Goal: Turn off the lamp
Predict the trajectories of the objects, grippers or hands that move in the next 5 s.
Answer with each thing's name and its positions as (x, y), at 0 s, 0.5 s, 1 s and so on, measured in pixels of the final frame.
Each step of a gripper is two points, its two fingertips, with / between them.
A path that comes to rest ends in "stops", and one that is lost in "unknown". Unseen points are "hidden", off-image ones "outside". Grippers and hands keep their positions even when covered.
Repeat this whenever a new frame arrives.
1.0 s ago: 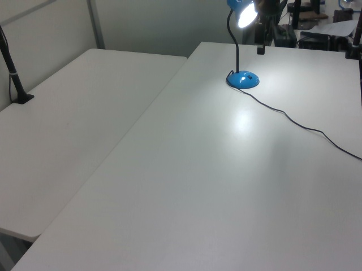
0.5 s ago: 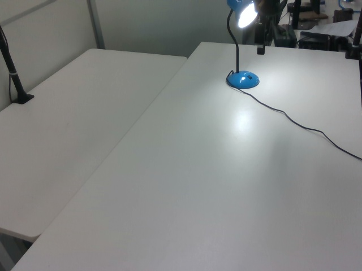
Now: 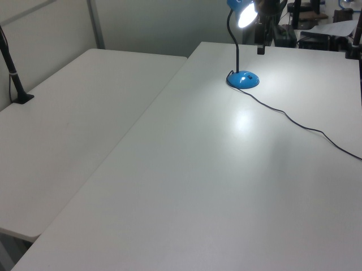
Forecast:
gripper: (268, 41)/(261, 54) (266, 48)/(264, 54) (265, 51)/(265, 51) (265, 51)/(265, 51) (265, 51)/(265, 51) (265, 52)/(265, 52) (267, 50)/(267, 50) (272, 46)/(272, 46) (276, 46)/(276, 46) (278, 55)/(277, 55) (270, 65)/(270, 65)

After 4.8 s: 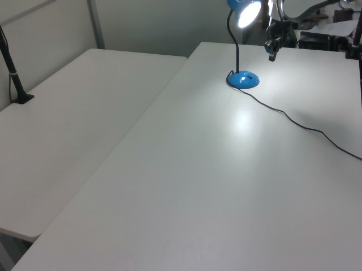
gripper: (272, 61)/(271, 61) (264, 70)/(264, 70) (259, 73)/(259, 73) (256, 75)/(256, 75) (255, 76)/(255, 76) (251, 77)/(251, 77) (251, 77)/(251, 77) (252, 78)/(251, 78) (259, 84)/(259, 84) (261, 70)/(260, 70) (258, 64)/(258, 64)

